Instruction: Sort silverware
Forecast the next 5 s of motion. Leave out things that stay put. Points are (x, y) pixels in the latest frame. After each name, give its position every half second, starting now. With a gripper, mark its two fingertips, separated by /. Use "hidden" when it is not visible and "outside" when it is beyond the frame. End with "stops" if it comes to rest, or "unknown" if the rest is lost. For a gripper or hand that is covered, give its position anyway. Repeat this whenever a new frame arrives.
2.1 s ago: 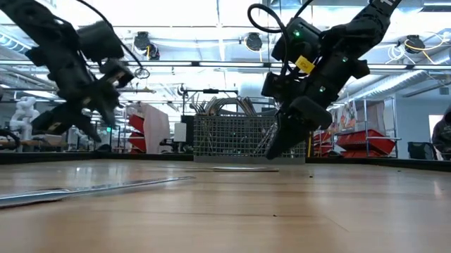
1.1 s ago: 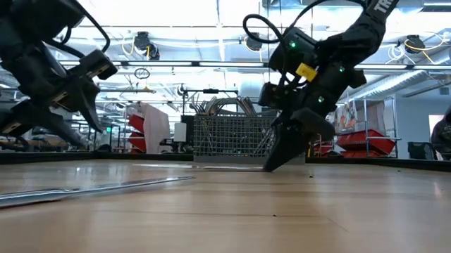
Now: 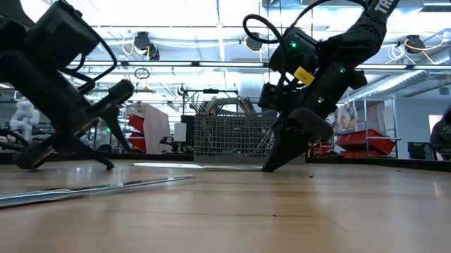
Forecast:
silver table knife: (201, 167) (215, 169) (214, 169) (213, 169) (209, 168) stops
robot's left gripper: (113, 172)/(130, 157) (114, 175)/(131, 160) (112, 176)/(129, 162) (113, 176)/(130, 161) (113, 175)/(130, 161) (130, 167)/(143, 155) (154, 171)/(165, 159) (154, 175)/(166, 163) (152, 177)/(164, 165) (139, 180)/(152, 170) (145, 181)/(158, 171)
robot's right gripper: (268, 173)/(268, 173) (256, 156)/(256, 156) (251, 147)/(251, 147) (248, 149)/(248, 149) (249, 177)/(249, 177) (258, 185)/(258, 185) (258, 186)/(258, 186) (258, 186)/(258, 186) (257, 185)/(257, 185) stops

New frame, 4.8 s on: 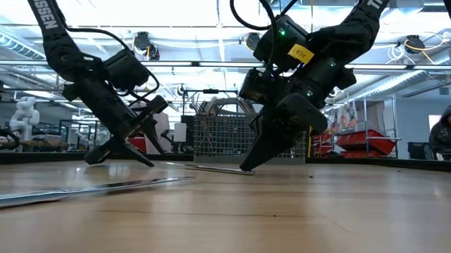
robot's left gripper: (141, 179)/(154, 169) (149, 181)/(162, 171) (157, 176)/(160, 174) (160, 174)/(160, 174) (156, 175)/(161, 171) (157, 176)/(168, 166) (173, 174)/(182, 163) (166, 173)/(175, 165) (160, 172)/(169, 163) (155, 174)/(163, 163) (158, 173)/(165, 161)
robot's right gripper: (255, 184)/(255, 184) (254, 184)/(254, 184) (254, 184)/(254, 184) (254, 184)/(254, 184) (256, 185)/(256, 185) (256, 185)/(256, 185) (257, 186)/(257, 186) (263, 189)/(263, 189) (272, 195)/(272, 195) stops

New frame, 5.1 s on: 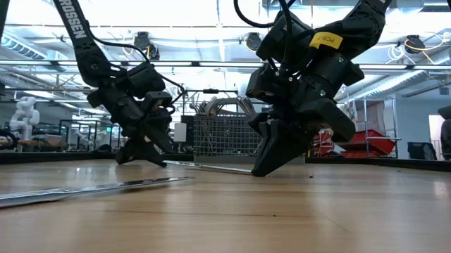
silver table knife: (210, 167) (216, 167) (220, 167) (228, 166) (243, 161) (250, 158) (247, 131) (241, 98) (244, 67) (256, 62) (261, 83)
robot's left gripper: (158, 173)/(166, 162) (174, 163)/(174, 163) (175, 163)/(175, 163) (176, 162)/(176, 162) (194, 146)/(194, 146) (200, 140)/(200, 140) (202, 138)/(202, 138) (203, 134)/(204, 133) (205, 84)/(206, 80) (204, 56)/(204, 52) (204, 56)/(204, 52)
robot's right gripper: (270, 193)/(270, 193) (272, 194)/(272, 194) (262, 188)/(261, 187) (246, 149)/(240, 146) (234, 135)/(235, 136) (233, 141)/(237, 145) (228, 154)/(231, 155) (223, 144)/(223, 144) (242, 44)/(242, 44) (252, 46)/(252, 46) (260, 75)/(260, 75)

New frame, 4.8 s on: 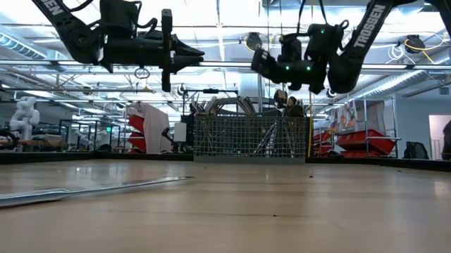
silver table knife: (260, 82) (263, 85) (266, 92) (265, 97) (261, 91) (259, 95) (258, 96) (260, 108) (263, 123) stops
robot's left gripper: (204, 56)/(204, 52) (204, 56)/(204, 52) (204, 57)/(204, 53) (204, 57)/(204, 53) (204, 57)/(204, 53) (204, 57)/(204, 53) (204, 57)/(204, 53) (204, 57)/(205, 53) (205, 51)/(205, 47) (157, 35)/(155, 27) outside
robot's right gripper: (258, 67)/(258, 67) (260, 84)/(260, 84) (260, 80)/(260, 80) (260, 67)/(260, 67) (254, 76)/(254, 76) (253, 79)/(253, 79) (250, 84)/(250, 84) (248, 83)/(250, 84) (245, 52)/(250, 54) (257, 37)/(259, 43) (256, 53)/(255, 60)

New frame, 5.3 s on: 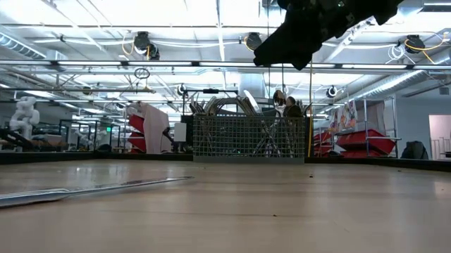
silver table knife: (79, 191) (78, 191) (88, 197) (111, 204) (113, 204) (113, 204) (113, 204) (148, 204) (224, 204) (276, 182) (270, 171)
robot's left gripper: outside outside outside (212, 153)/(210, 152) (182, 80)/(179, 77) (138, 113)/(113, 115) (163, 130)/(113, 146) (171, 157)/(116, 174) (173, 208)/(156, 213) (254, 205)/(254, 205) (271, 174)/(271, 174)
robot's right gripper: (256, 53)/(255, 60) (256, 54)/(256, 61) (257, 56)/(256, 62) (256, 55)/(256, 62) (269, 43)/(267, 51) (269, 39)/(267, 47) (269, 39)/(267, 47) (274, 47)/(271, 55) (274, 47)/(271, 55) (279, 42)/(279, 49) (318, 93)/(318, 93)

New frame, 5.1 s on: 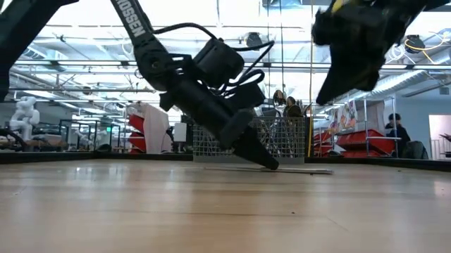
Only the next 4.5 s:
silver table knife: (268, 170) (268, 170) (268, 170) (268, 170) (268, 170) (266, 169) (262, 169) (258, 170) stops
robot's left gripper: (273, 171)/(273, 171) (279, 138)/(279, 138) (251, 81)/(251, 79) (236, 79)/(236, 77) (220, 108)/(221, 105) (186, 151)/(195, 134) (186, 170)/(203, 147) (177, 176)/(197, 153) (171, 180)/(193, 157) (169, 182)/(192, 158)
robot's right gripper: (318, 100)/(318, 101) (309, 138)/(309, 138) (316, 157)/(316, 157) (323, 164)/(323, 164) (334, 172)/(334, 172) (330, 171)/(330, 171) (328, 170)/(328, 170) (322, 167)/(322, 167) (319, 164)/(319, 164) (319, 167)/(319, 167)

